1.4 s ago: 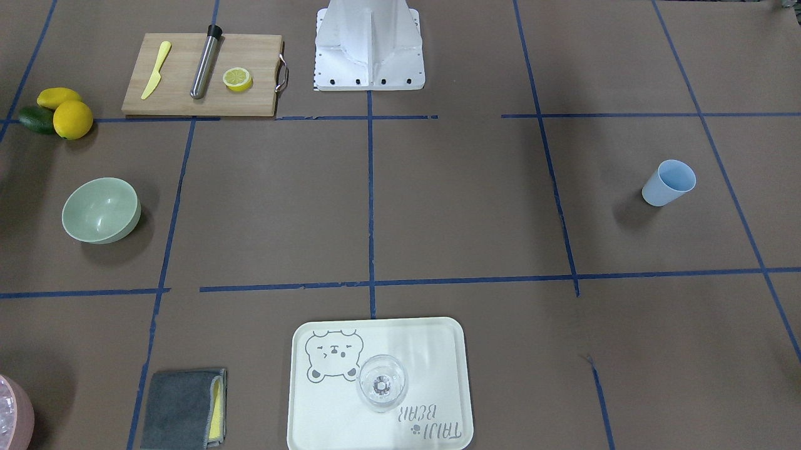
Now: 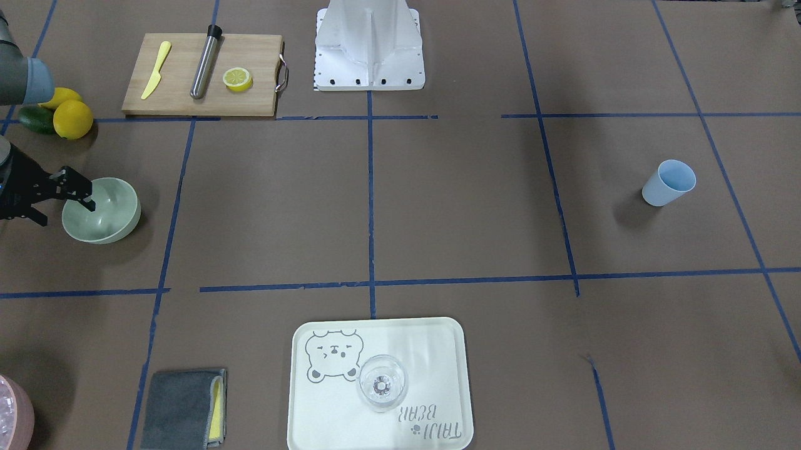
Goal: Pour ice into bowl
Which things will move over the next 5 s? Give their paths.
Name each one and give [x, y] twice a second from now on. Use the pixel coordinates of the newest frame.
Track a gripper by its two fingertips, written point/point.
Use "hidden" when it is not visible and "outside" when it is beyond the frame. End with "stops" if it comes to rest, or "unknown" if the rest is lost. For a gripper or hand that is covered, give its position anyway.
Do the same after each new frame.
light green bowl: [101, 210] [141, 202] [180, 195] [220, 187] [332, 173] [413, 179] [446, 188] [458, 194] stops
robot's right gripper: [94, 211]/[50, 224] [95, 214]/[71, 222] [99, 215]/[97, 216] [187, 205]/[186, 206] [309, 187]/[307, 187] [391, 191]/[389, 192] [428, 199]/[426, 200] [434, 203]/[429, 203] [441, 213]/[403, 218] [327, 253]/[272, 263] [130, 275]/[64, 293]

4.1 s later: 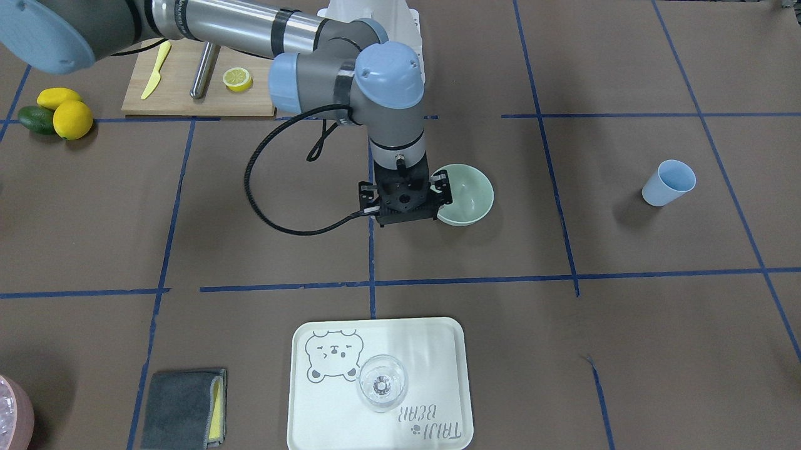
robot's left gripper: outside outside outside outside/[784, 158] [799, 153]/[745, 138] [735, 159]/[689, 151] [709, 157]/[669, 153] [692, 166]/[653, 163] [685, 181]/[646, 178] [683, 188]/[645, 186] [688, 197]/[648, 195]
robot's right gripper: [431, 220]/[383, 227] [277, 264]/[219, 275] [79, 272]/[10, 293] outside outside outside outside stops

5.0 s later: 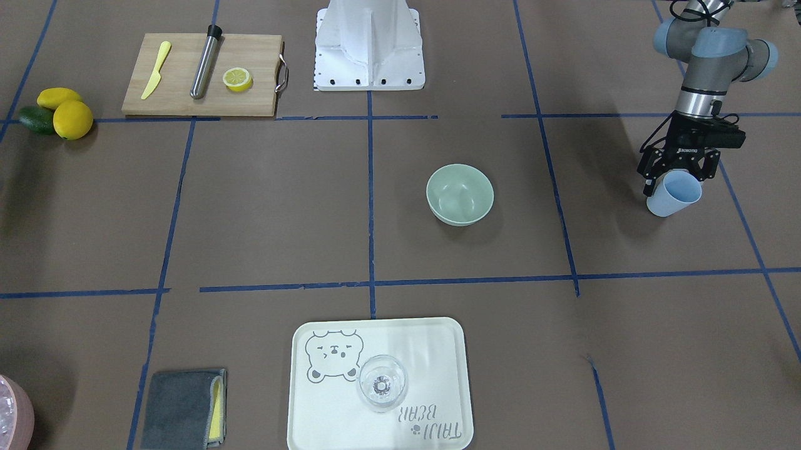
light blue cup: [675, 193] [678, 194] [680, 196] [680, 198] [681, 201] [678, 201] [674, 200] [664, 196] [646, 188] [616, 204] [587, 220]
robot's left gripper: [687, 197]/[648, 195] [690, 194]/[651, 191] [700, 200]/[661, 198] [703, 205]/[663, 204] [697, 208]/[657, 207] [692, 210]/[654, 209] [686, 213]/[656, 212] [675, 206]/[642, 200] [662, 201]/[625, 193] [639, 211]/[602, 202] [621, 230]/[583, 226]

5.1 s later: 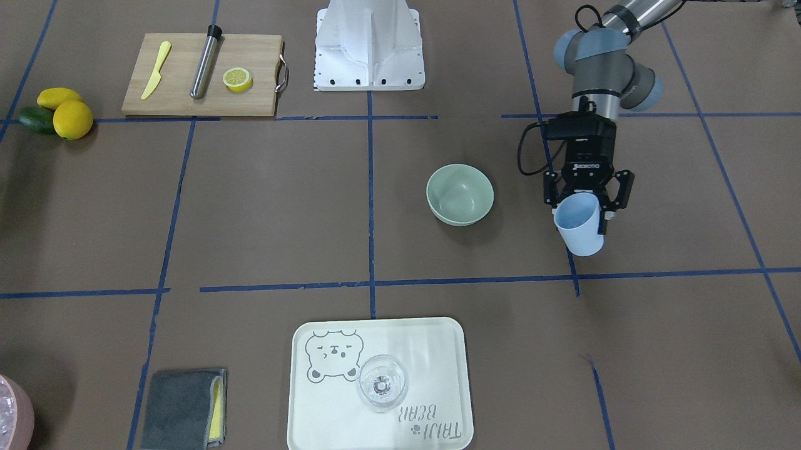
light blue cup: [579, 224] [558, 219] [536, 213] [515, 208] [510, 207] [508, 207] [506, 205] [504, 202] [502, 198] stops
robot's left gripper: [601, 233]/[564, 230] [545, 221]/[517, 221] [531, 214]/[510, 217] [523, 212]/[511, 217] [515, 208]/[506, 214] [511, 207]/[508, 214] [510, 207]/[512, 214] [503, 203]/[509, 210] [501, 199]/[507, 206] [505, 195]/[515, 204] [504, 194]/[515, 203]

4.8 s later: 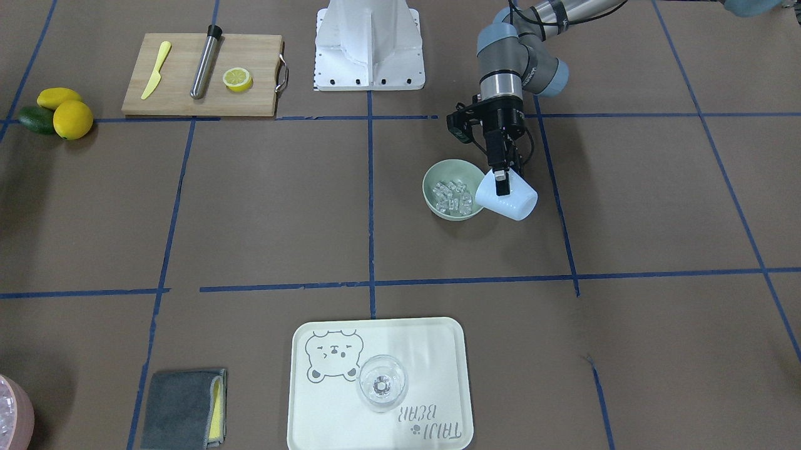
light blue cup: [506, 194] [506, 192] [516, 196] [529, 201] [567, 198] [622, 189] [654, 189] [669, 195] [684, 201] [676, 200] [668, 199]
robot's left gripper: [504, 194]/[515, 203] [504, 192]/[515, 201] [510, 178]/[512, 191] [532, 204]/[509, 207] [583, 212]/[547, 204] [632, 204]/[599, 195] [676, 203]/[646, 198] [687, 209]/[657, 207] [694, 211]/[666, 210] [686, 210]/[657, 209] [673, 208]/[645, 206]

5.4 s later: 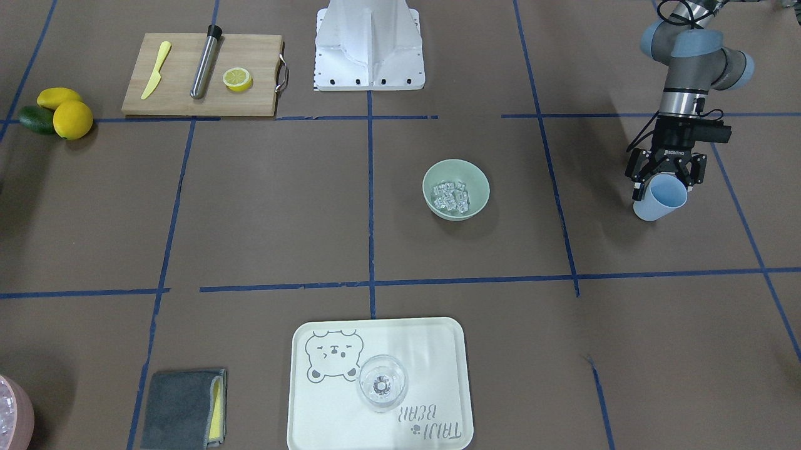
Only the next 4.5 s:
robot's left gripper: [677, 204]/[638, 201] [682, 199]/[640, 195] [714, 195]/[666, 189] outside/[758, 189] outside outside outside outside stops
robot's right gripper: outside outside outside outside outside outside outside [145, 150]/[90, 171] [321, 156]/[270, 169] [430, 183]/[382, 189]

